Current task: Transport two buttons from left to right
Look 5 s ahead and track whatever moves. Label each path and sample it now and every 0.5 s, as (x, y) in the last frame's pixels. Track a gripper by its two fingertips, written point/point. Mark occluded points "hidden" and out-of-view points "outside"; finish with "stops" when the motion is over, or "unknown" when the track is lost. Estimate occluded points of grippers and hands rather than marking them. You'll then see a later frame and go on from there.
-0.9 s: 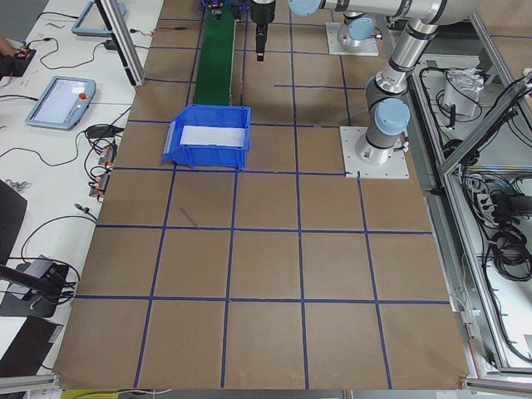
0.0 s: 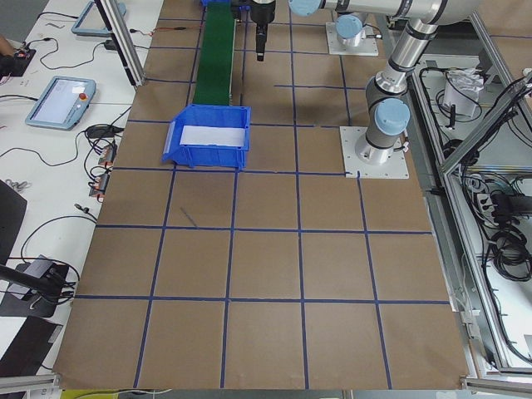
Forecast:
robot's left gripper: (260, 61)/(262, 45) (260, 61)/(262, 45) (260, 61)/(262, 45) (258, 61)/(260, 45) (250, 58)/(252, 41) stops

